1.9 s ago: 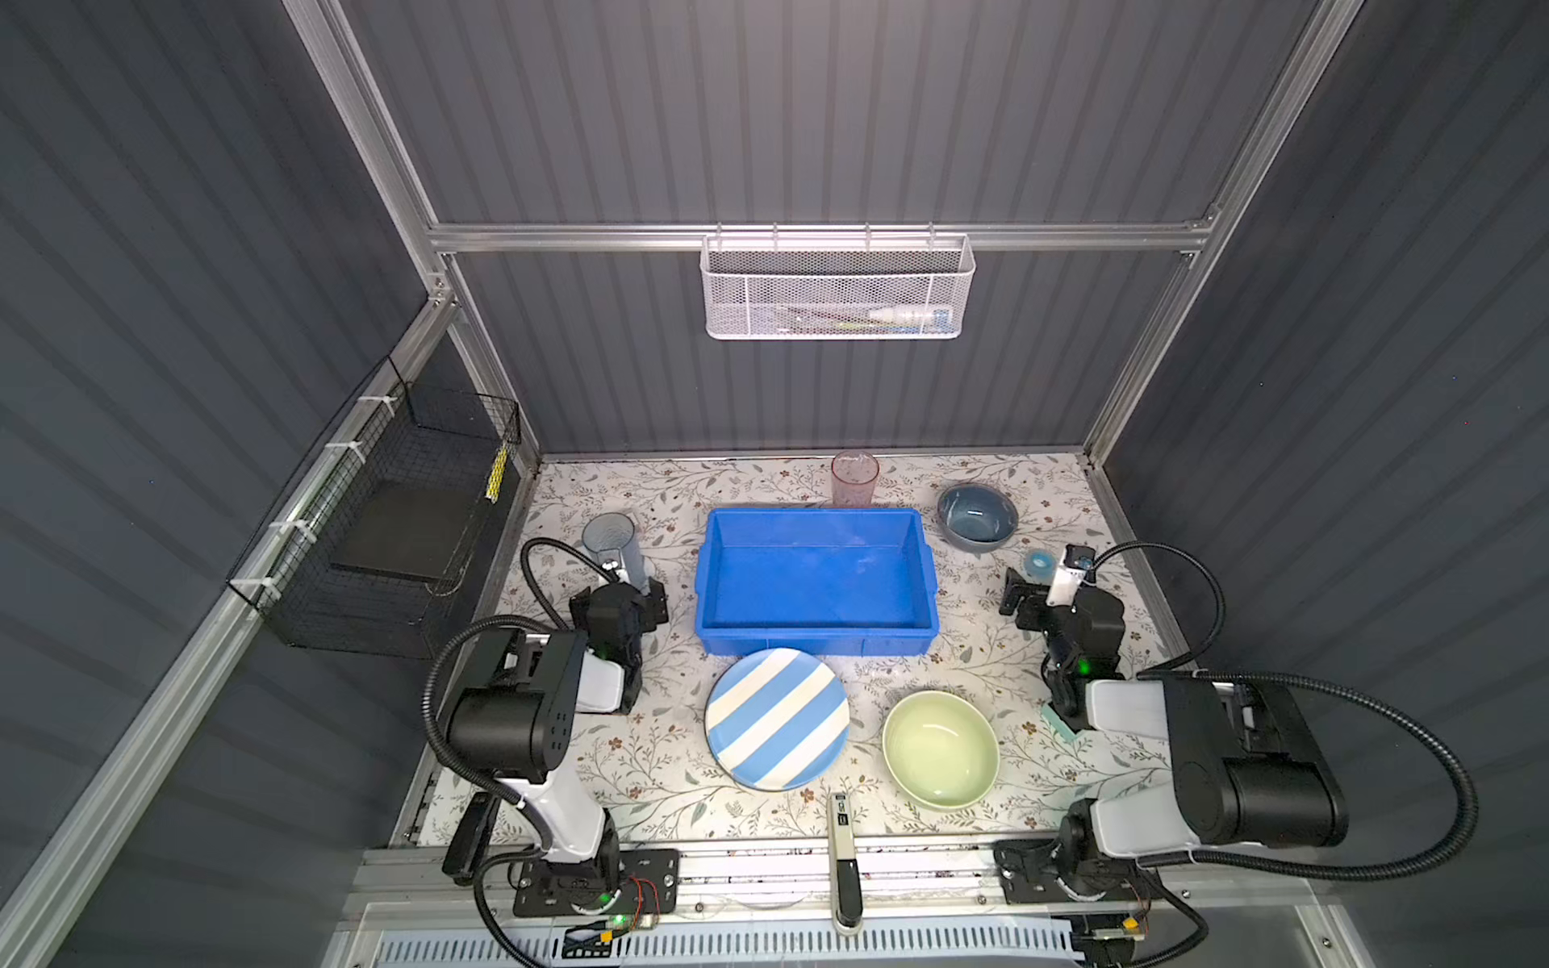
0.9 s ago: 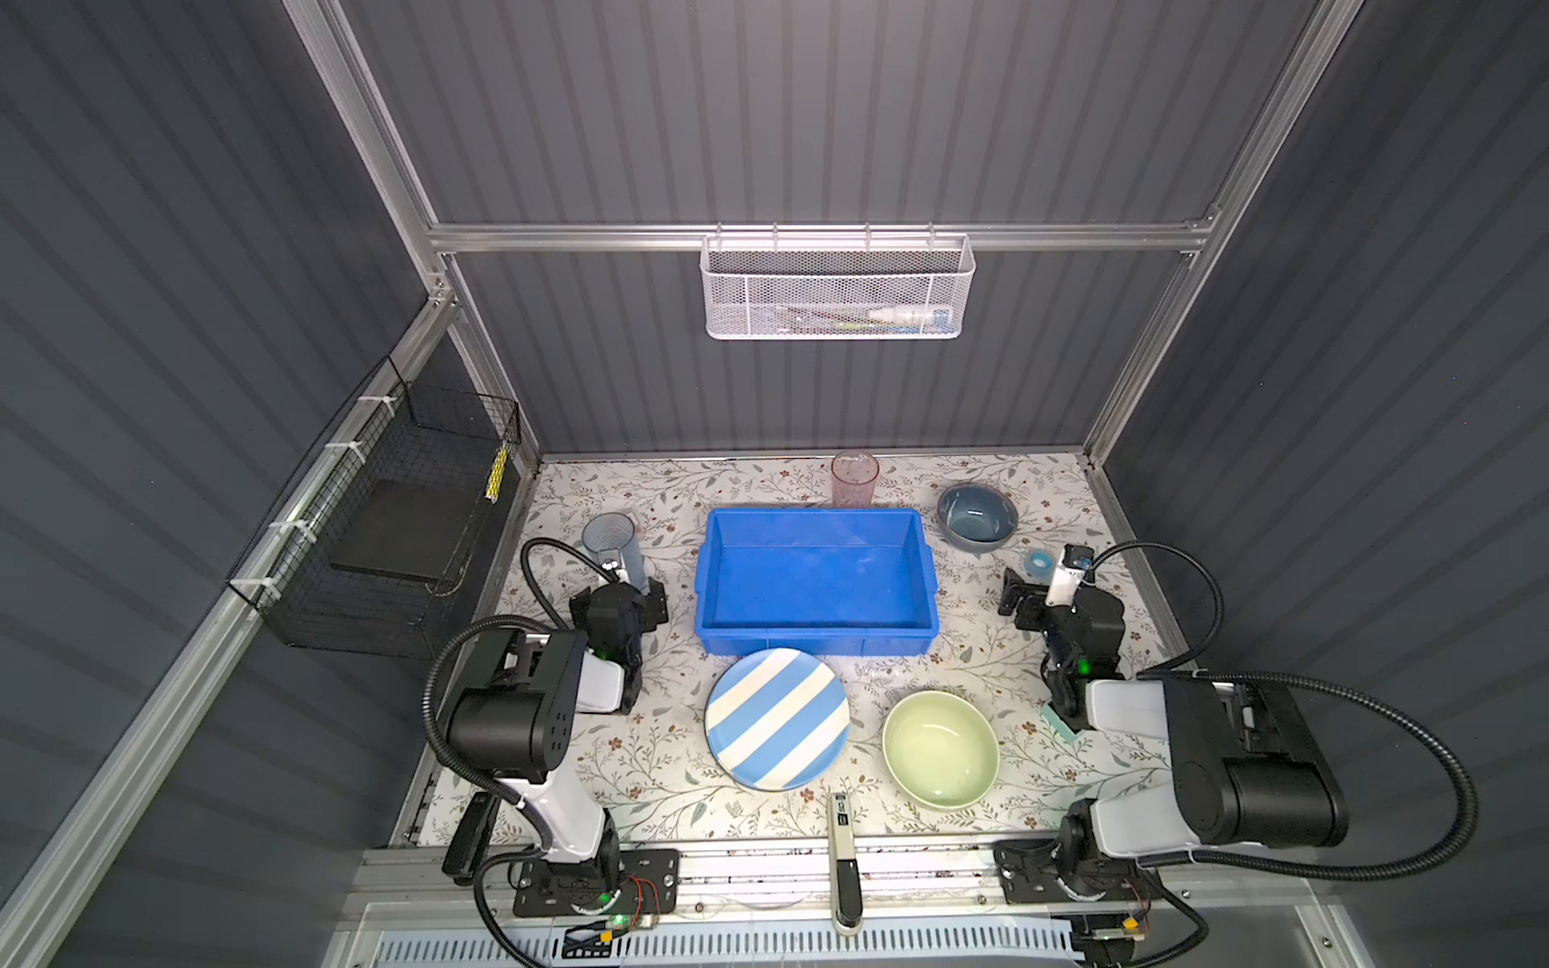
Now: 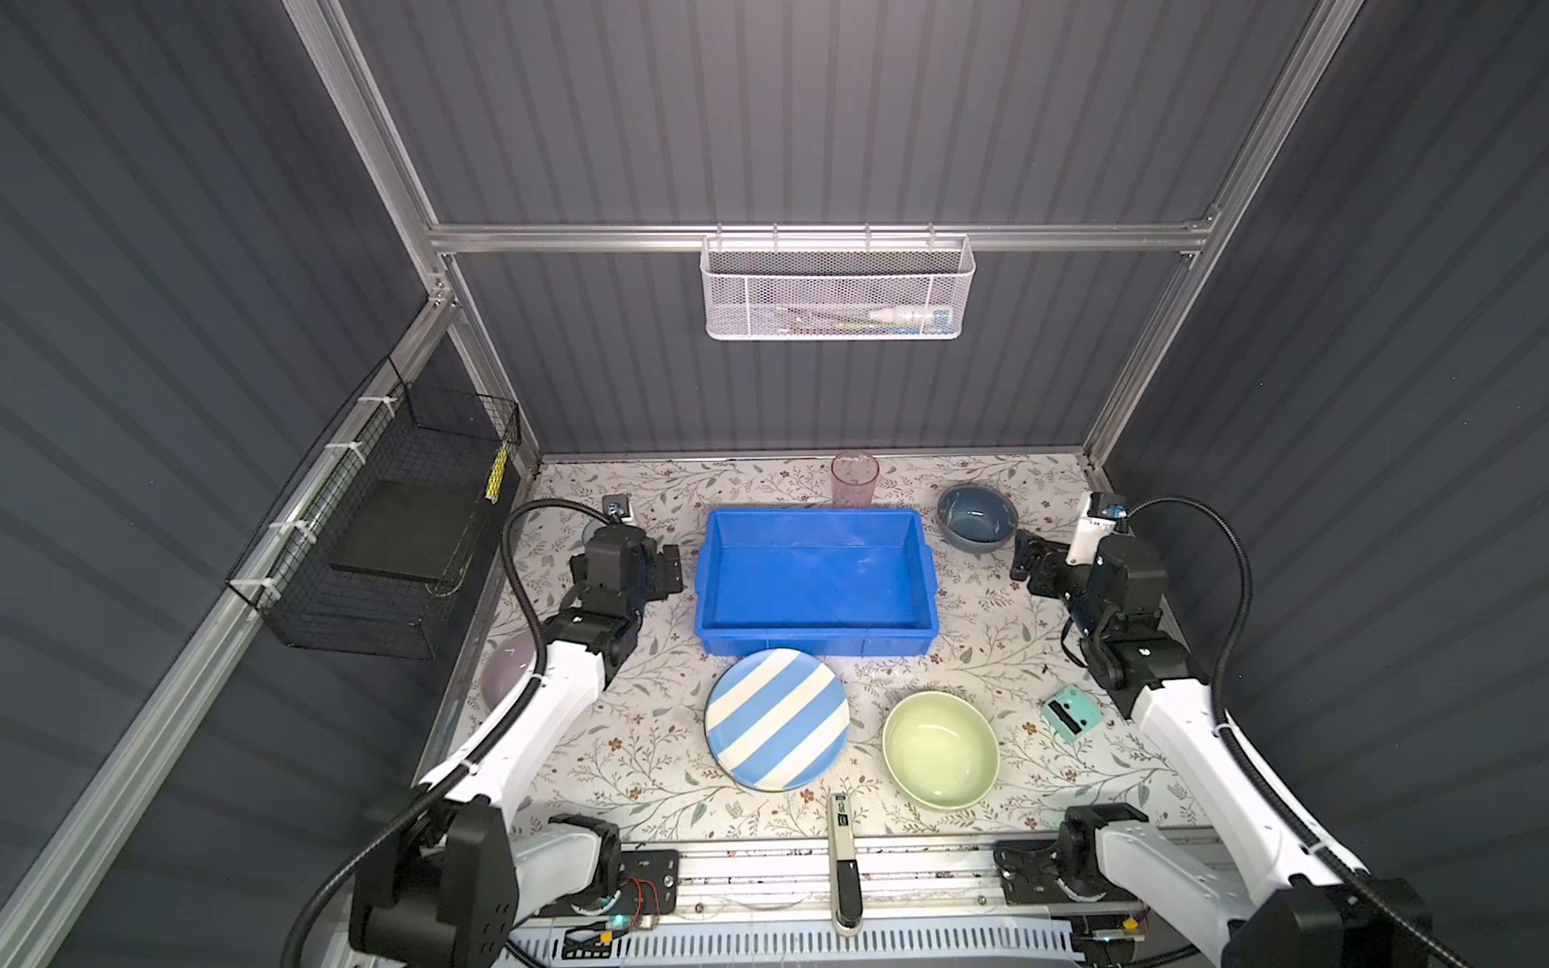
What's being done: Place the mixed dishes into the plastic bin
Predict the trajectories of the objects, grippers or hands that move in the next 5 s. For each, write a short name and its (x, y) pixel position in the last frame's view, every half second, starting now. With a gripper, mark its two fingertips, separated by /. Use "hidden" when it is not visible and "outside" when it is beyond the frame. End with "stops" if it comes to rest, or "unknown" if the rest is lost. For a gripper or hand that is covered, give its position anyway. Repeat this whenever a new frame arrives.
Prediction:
robot's left gripper: (600, 557)/(664, 549) (643, 635)/(698, 621) (670, 696)/(706, 681) (694, 706)/(716, 696) (701, 709)/(719, 702) (706, 718)/(722, 713) stops
robot's right gripper: (1018, 531)/(1076, 539) (920, 597)/(967, 593) (864, 663)/(901, 654) (840, 675)/(872, 667) (828, 676)/(858, 670) (820, 688)/(849, 682) stops

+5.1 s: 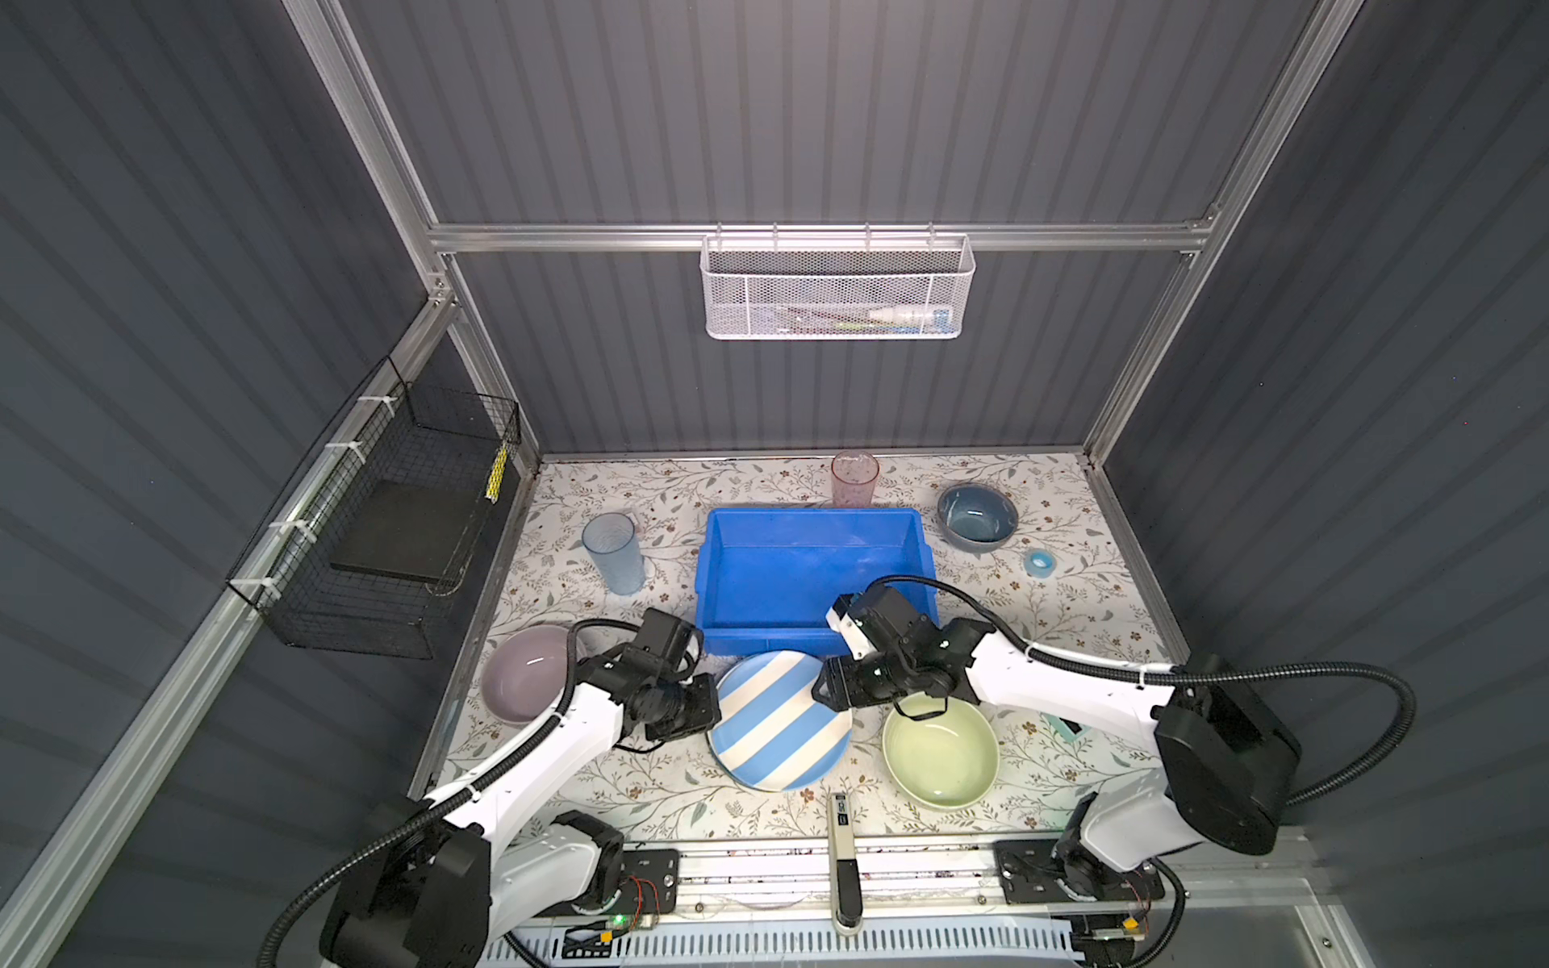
blue and white striped plate: (779, 719) (779, 719) (779, 719) (779, 719) (775, 719) (774, 717) (774, 716) (775, 714) (779, 710) (795, 661) (816, 581)
robot's left gripper: (711, 719)/(720, 717) (712, 719)/(720, 717) (712, 719)/(720, 717) (713, 719)/(721, 717) (711, 720)/(718, 718) (711, 721)/(718, 719) (711, 721)/(718, 719) (709, 722)/(717, 720) (700, 690)/(717, 685) (686, 652)/(717, 646) (681, 624)/(706, 619)
robot's right gripper: (811, 692)/(838, 687) (817, 690)/(844, 686) (816, 692)/(842, 688) (817, 690)/(842, 689) (820, 689)/(840, 691) (814, 684)/(830, 685) (809, 686)/(821, 686) (808, 681)/(809, 682) (812, 684)/(813, 684) (837, 631)/(838, 631) (854, 555)/(855, 555)

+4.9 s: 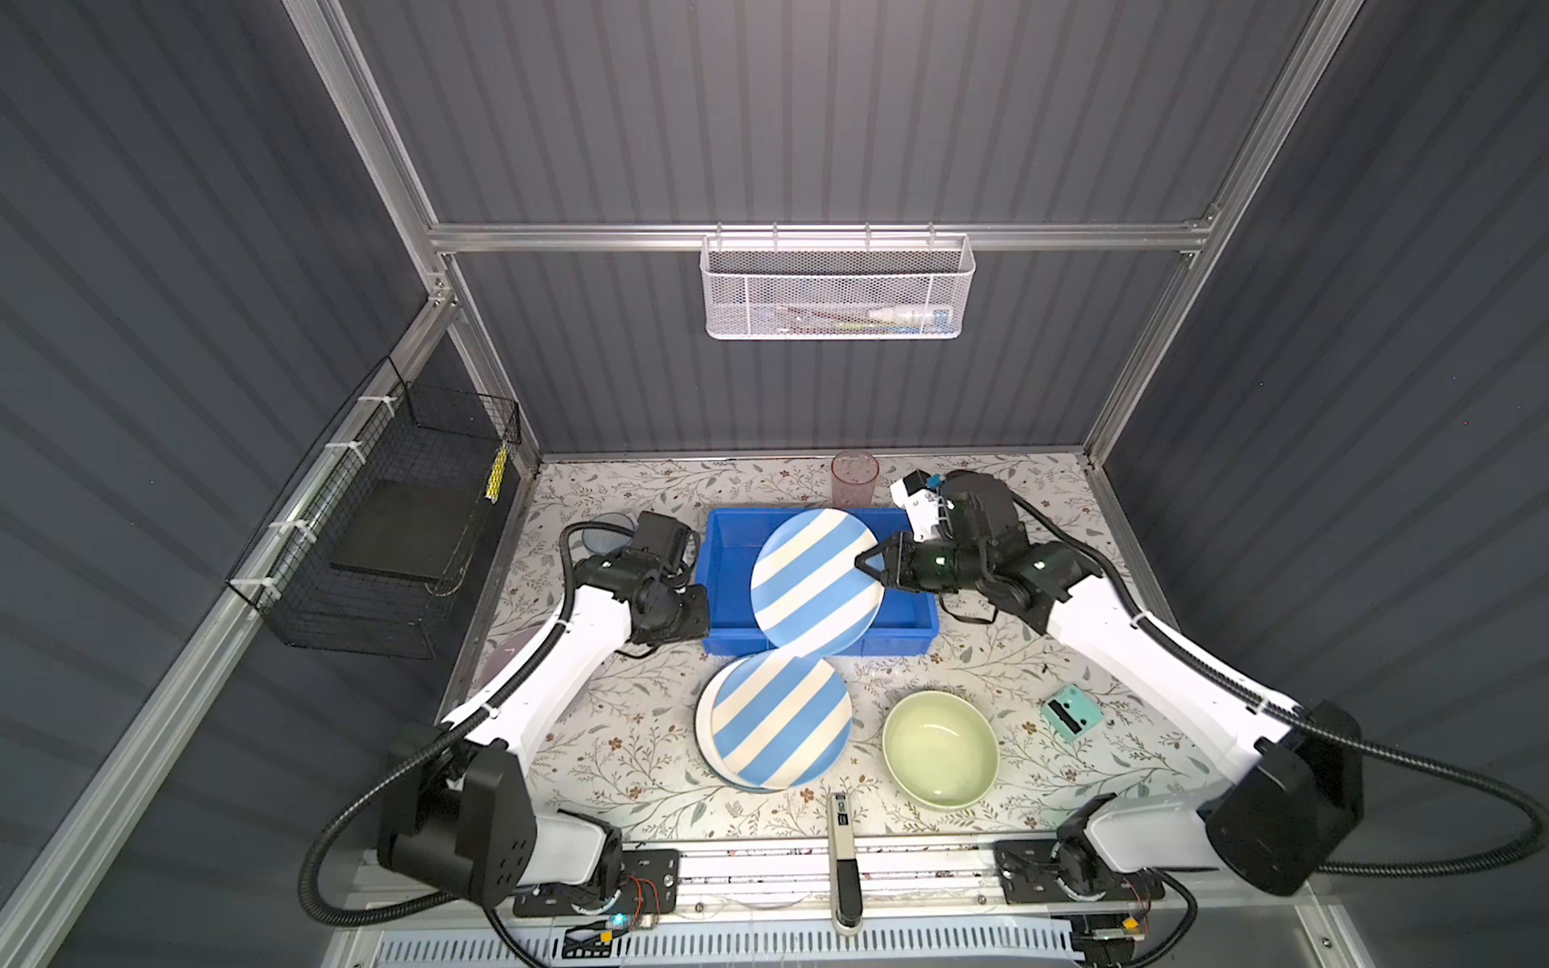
blue and white striped plate: (818, 583) (806, 565) (793, 570) (779, 574) (772, 579) (777, 586) stops
robot's left gripper: (680, 628)/(706, 624) (689, 608)/(707, 606) (694, 610)/(708, 608) (701, 615)/(712, 614) (705, 616)/(715, 614) (707, 616)/(717, 615) (706, 616)/(718, 615) (698, 609)/(716, 607) (687, 612)/(711, 609) (694, 674)/(719, 669) (711, 713)/(734, 708)
robot's right gripper: (856, 562)/(857, 562) (839, 539)/(840, 539) (825, 547)/(827, 548) (807, 558)/(808, 558) (804, 571)/(812, 574) (808, 578)/(827, 582) (809, 585)/(834, 589) (811, 579)/(844, 582) (825, 567)/(860, 569) (833, 639)/(866, 635) (834, 671)/(864, 667)

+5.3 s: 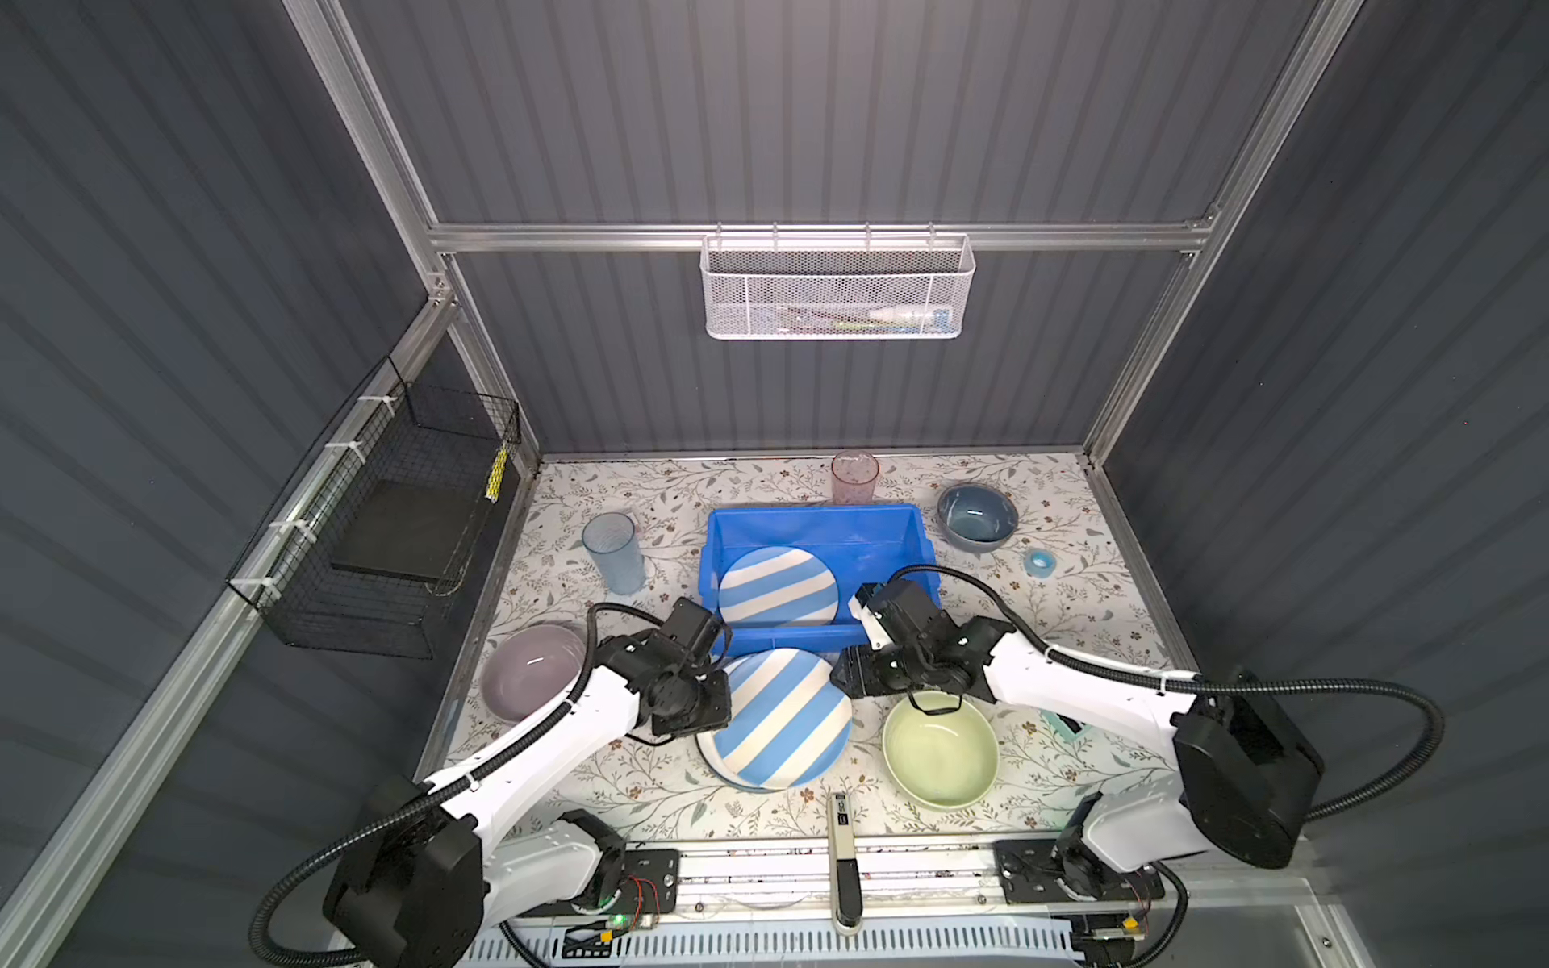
blue and white striped plate: (782, 719) (783, 718) (786, 715) (790, 713) (789, 709) (793, 708) (806, 695) (815, 634) (815, 572) (801, 560) (787, 567)
robot's left gripper: (708, 721)/(728, 717) (710, 730)/(727, 726) (722, 725)/(737, 722) (727, 723)/(742, 720) (730, 720)/(746, 718) (724, 708)/(742, 706) (705, 668)/(737, 664) (682, 629)/(708, 623) (692, 609)/(712, 607) stops
robot's right gripper: (830, 676)/(858, 672) (823, 690)/(849, 686) (819, 691)/(840, 689) (824, 687)/(840, 687) (831, 686)/(838, 685) (830, 677)/(832, 677) (843, 669)/(844, 669) (850, 604)/(851, 604) (859, 539)/(860, 540) (834, 540)/(835, 540) (819, 551)/(820, 552)

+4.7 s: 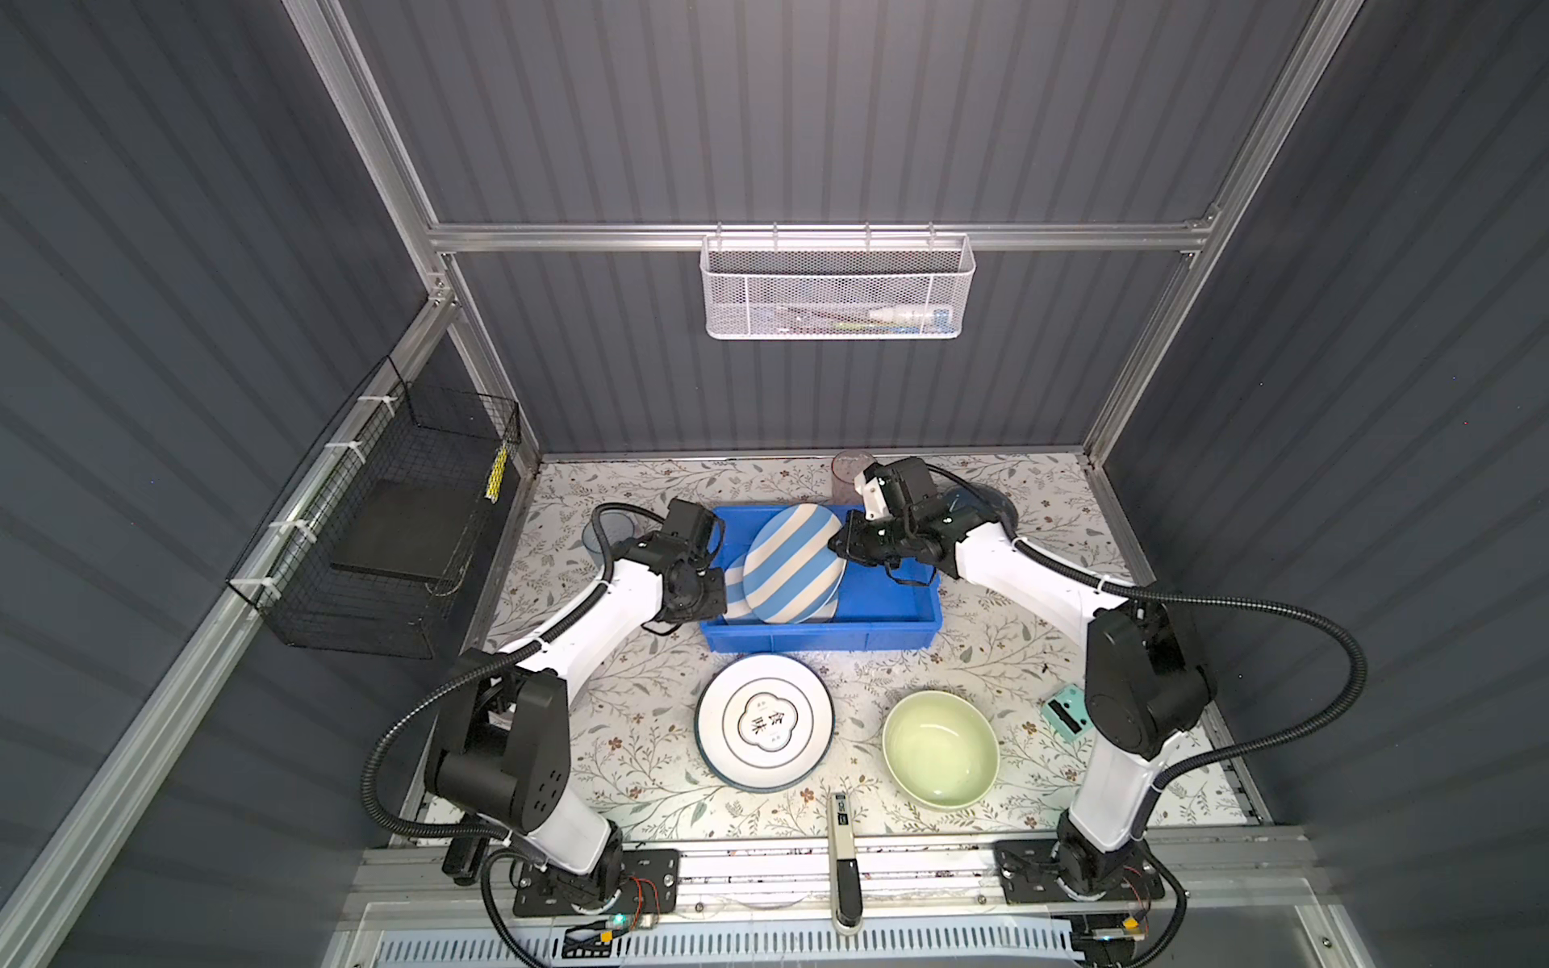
robot's left gripper: (699, 607)/(711, 605) (703, 606)/(714, 604) (703, 606)/(714, 604) (704, 606)/(715, 604) (704, 606)/(715, 604) (704, 606)/(715, 605) (692, 606)/(714, 602) (689, 652)/(713, 648) (693, 704)/(711, 698) (707, 714)/(722, 709) (690, 717)/(706, 713)
robot's right gripper: (829, 542)/(830, 543) (815, 552)/(817, 553) (807, 556)/(820, 560) (814, 574)/(832, 579) (810, 582)/(833, 586) (805, 587)/(835, 589) (807, 576)/(844, 576) (828, 593)/(861, 590) (827, 672)/(853, 668) (815, 688)/(840, 686) (812, 688)/(836, 686)

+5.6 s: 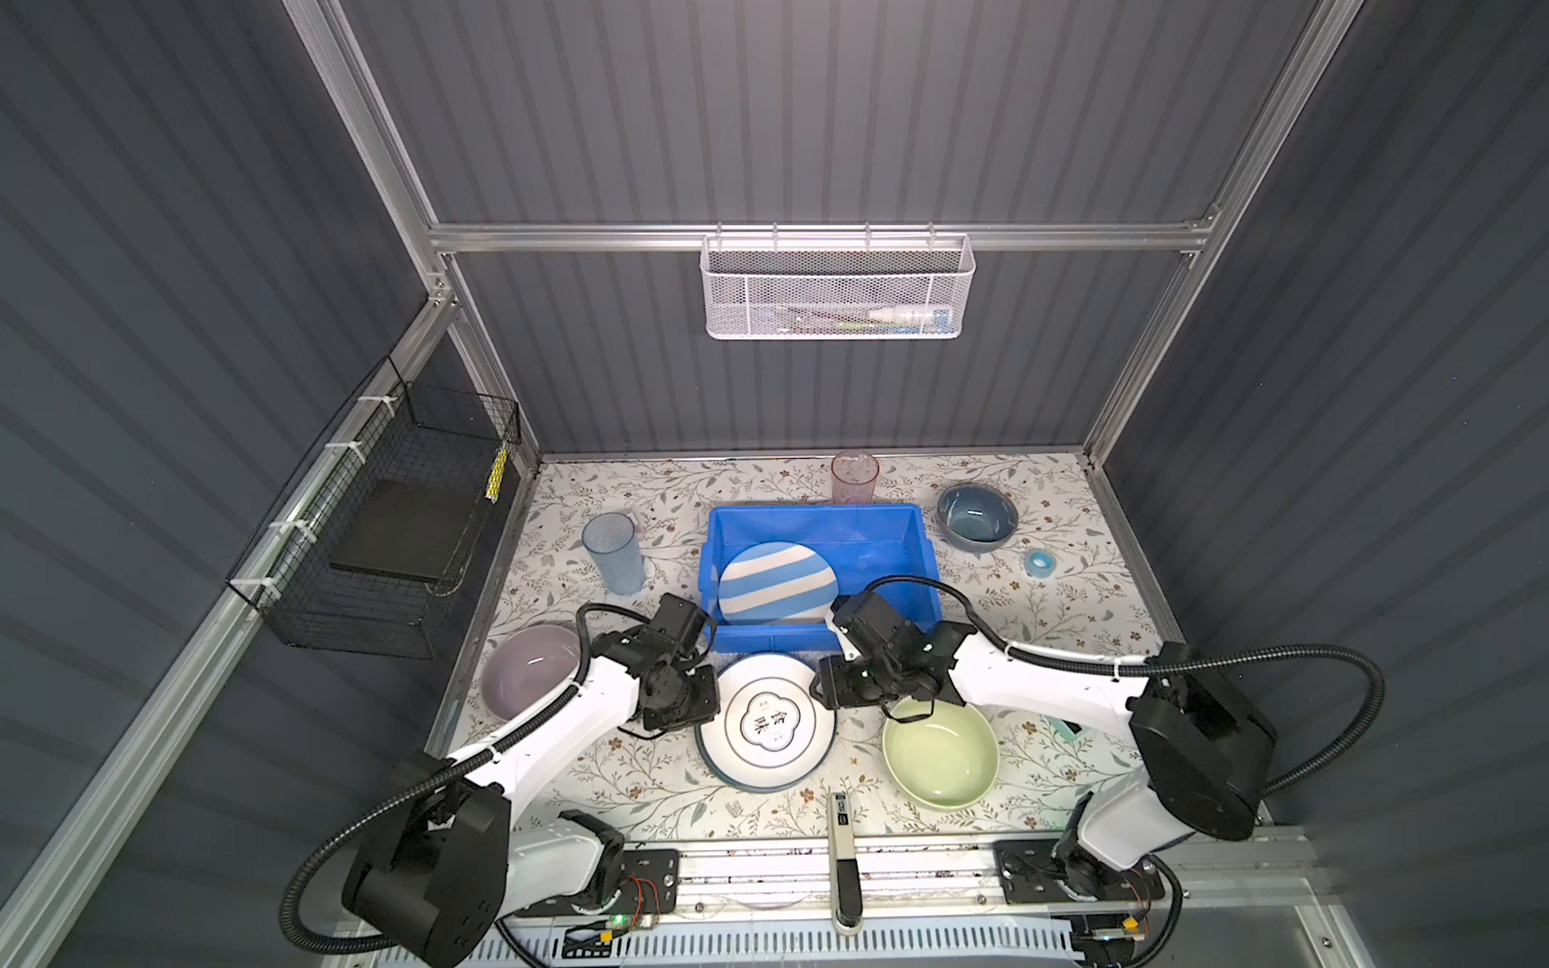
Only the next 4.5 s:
white plate with dark rim and emblem: (767, 721) (777, 719) (781, 717) (783, 716) (784, 716) (784, 714) (794, 716) (803, 678) (808, 629) (807, 580)
robot's left gripper: (699, 716)/(715, 712) (711, 717)/(725, 713) (714, 717)/(727, 713) (717, 717)/(729, 714) (720, 718)/(732, 715) (721, 718)/(734, 715) (712, 698)/(732, 694) (693, 676)/(720, 671) (682, 624)/(705, 620) (688, 606)/(704, 603)
robot's right gripper: (809, 689)/(833, 686) (806, 687)/(830, 685) (817, 679)/(843, 676) (823, 693)/(845, 690) (823, 692)/(835, 691) (828, 682)/(831, 682) (839, 682)/(841, 682) (847, 658)/(849, 658) (866, 582)/(868, 581) (865, 534)/(867, 534)

